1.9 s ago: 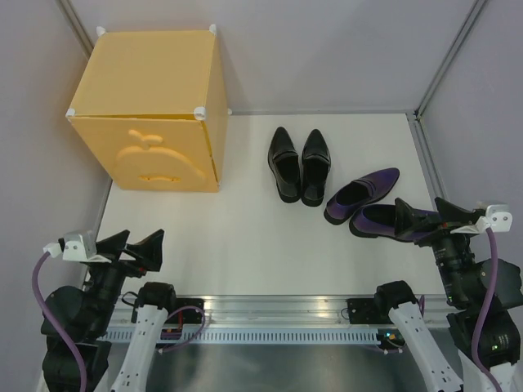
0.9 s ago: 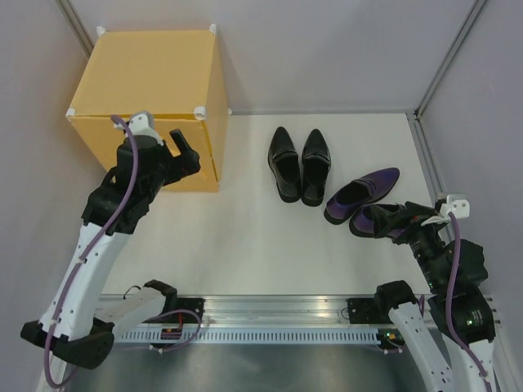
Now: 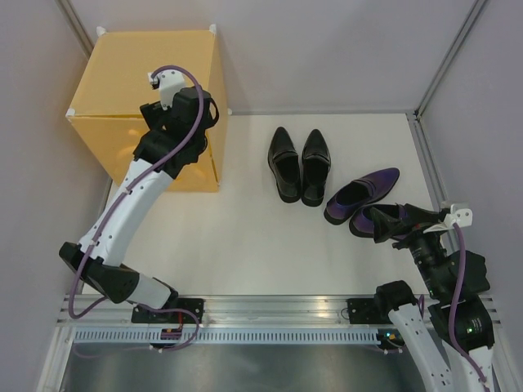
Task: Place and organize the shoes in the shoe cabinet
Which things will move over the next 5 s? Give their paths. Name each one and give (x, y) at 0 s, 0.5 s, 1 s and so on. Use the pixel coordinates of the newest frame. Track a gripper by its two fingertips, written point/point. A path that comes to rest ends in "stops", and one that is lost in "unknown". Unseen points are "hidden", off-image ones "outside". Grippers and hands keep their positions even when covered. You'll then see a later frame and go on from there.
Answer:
yellow cabinet door: (147, 153) (146, 158) (144, 171) (124, 192) (109, 199) (94, 204) (79, 204) (65, 205) (58, 205) stops
robot's left gripper: (163, 125)/(195, 113) (164, 129)/(196, 118) (145, 155)/(178, 145) (98, 191)/(133, 176) (97, 181)/(133, 163) (128, 200)/(162, 188) (86, 220)/(116, 198) (92, 214)/(121, 192) (146, 216)/(172, 203) (156, 218)/(181, 208) (155, 215)/(180, 205)
robot's right gripper: (373, 207)/(403, 203) (371, 207)/(402, 204) (371, 208)/(402, 204) (371, 208)/(401, 204) (371, 208)/(402, 204) (371, 208)/(401, 205) (365, 206)/(395, 202) (340, 195)/(367, 192) (305, 181)/(330, 180) (291, 163)/(302, 163) (296, 175)/(296, 175)

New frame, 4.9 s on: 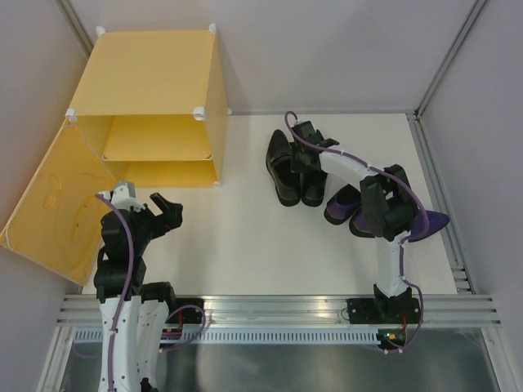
yellow cabinet door: (58, 205) (68, 206) (80, 206) (87, 205) (86, 205) (80, 206) (82, 205) (92, 205) (107, 201) (110, 201) (95, 204)
black loafer: (283, 168) (280, 215) (259, 228) (259, 228) (259, 228) (259, 228) (258, 228) (257, 228) (223, 226) (177, 220) (147, 203)
robot's left gripper: (155, 215)/(180, 205) (158, 216)/(182, 206) (156, 218)/(181, 208) (135, 221)/(160, 203) (94, 227)/(118, 201) (157, 222)/(180, 205) (226, 243)/(251, 236) (243, 239)/(253, 235) (211, 238)/(211, 238) (167, 235)/(167, 235) (134, 229)/(134, 229)
robot's right gripper: (296, 170)/(296, 170) (295, 218)/(295, 218) (265, 231)/(272, 231) (257, 220)/(281, 216) (275, 222)/(301, 216) (284, 223)/(311, 216) (288, 225)/(315, 217) (292, 226)/(319, 220) (294, 226)/(321, 220) (294, 226)/(321, 220) (291, 229)/(317, 221)

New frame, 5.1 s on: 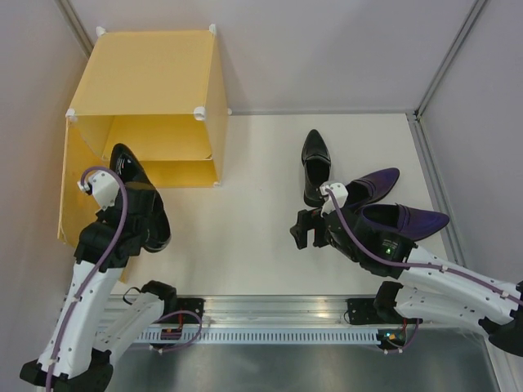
yellow cabinet door: (91, 205) (87, 205) (94, 204) (105, 201) (120, 194) (114, 195) (83, 203) (61, 203) stops
black loafer: (140, 198) (141, 171) (141, 147) (141, 136) (144, 137) stops
robot's left gripper: (130, 214)/(130, 214) (127, 180)/(127, 180) (129, 146)/(129, 146) (126, 136)/(127, 136) (117, 133)/(129, 128) (104, 133)/(127, 123) (103, 159)/(128, 146) (98, 176)/(127, 159) (125, 181)/(152, 169) (126, 177)/(153, 166) (127, 177)/(153, 167)
robot's right gripper: (291, 229)/(317, 220) (292, 229)/(317, 218) (289, 233)/(313, 219) (284, 237)/(307, 223) (287, 237)/(311, 223) (292, 229)/(316, 215) (292, 227)/(317, 213) (292, 229)/(316, 213) (287, 240)/(308, 222) (284, 244)/(303, 225) (283, 246)/(301, 226)

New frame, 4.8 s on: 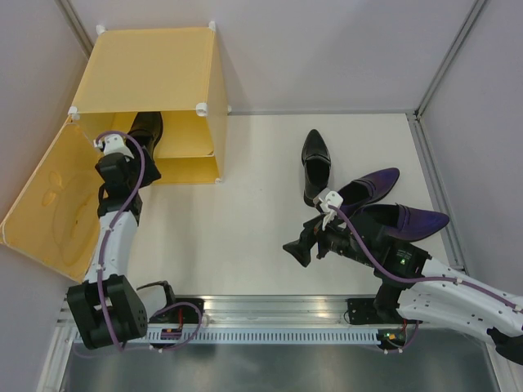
yellow cabinet door: (59, 203) (64, 203) (70, 204) (82, 204) (97, 201) (107, 199) (105, 200) (107, 199) stops
black loafer: (144, 140) (144, 137) (144, 132) (144, 119) (144, 118) (144, 118) (145, 118) stops
robot's left gripper: (125, 175)/(152, 165) (128, 174)/(150, 166) (124, 165)/(145, 157) (120, 149)/(142, 141) (123, 145)/(144, 138) (125, 146)/(146, 140) (121, 146)/(142, 139) (126, 146)/(138, 142) (126, 141)/(136, 136) (126, 137)/(139, 132) (121, 140)/(142, 131)

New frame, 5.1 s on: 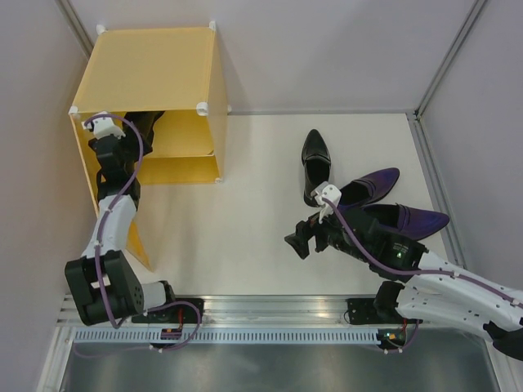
yellow cabinet door: (110, 199) (87, 205) (59, 205) (55, 204) (56, 205) (61, 206) (70, 206) (84, 206) (101, 202) (97, 203) (67, 206)
black loafer: (315, 167) (315, 167) (315, 167) (315, 167) (313, 174) (275, 214) (237, 227) (220, 223) stops
robot's left gripper: (118, 145)/(141, 135) (105, 183)/(129, 166) (107, 212)/(131, 191) (117, 218)/(142, 199) (117, 217)/(142, 199) (117, 217)/(142, 199) (117, 217)/(142, 199) (127, 215)/(152, 198) (150, 218)/(173, 203) (128, 223)/(152, 203) (108, 230)/(127, 204)
robot's right gripper: (285, 238)/(307, 219) (299, 213)/(327, 203) (324, 179)/(350, 181) (315, 172)/(334, 174) (327, 182)/(327, 182) (293, 222)/(293, 222) (247, 233)/(247, 233) (226, 221)/(234, 221) (227, 215)/(254, 212) (248, 220)/(274, 212) (265, 232)/(288, 220)

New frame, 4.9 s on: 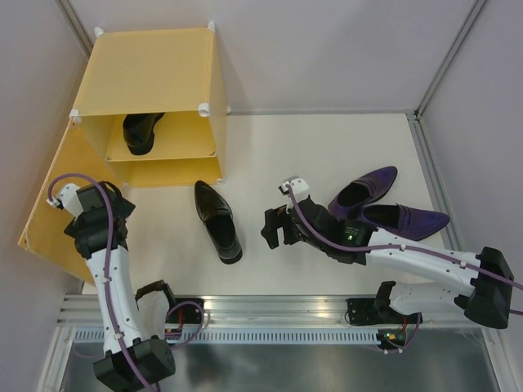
yellow cabinet door: (70, 207) (55, 204) (58, 205) (63, 206) (71, 206) (85, 205) (102, 202) (118, 194) (133, 184) (130, 188) (110, 199)
black loafer: (217, 222) (217, 222) (215, 221) (205, 216) (191, 208) (189, 205) (183, 192) (184, 156) (178, 139) stops
robot's left gripper: (101, 235)/(121, 209) (174, 232)/(196, 216) (203, 239)/(220, 228) (203, 235)/(203, 235) (178, 212)/(178, 212) (175, 210)/(175, 210) (169, 201)/(169, 201) (165, 158)/(165, 158) (163, 141)/(167, 140) (146, 133)/(172, 122) (108, 163)/(137, 146)
robot's right gripper: (262, 232)/(286, 220) (270, 234)/(294, 222) (275, 236)/(299, 224) (281, 236)/(305, 225) (289, 234)/(313, 223) (293, 233)/(317, 223) (292, 234)/(317, 224) (294, 233)/(319, 223) (296, 235)/(320, 225) stops

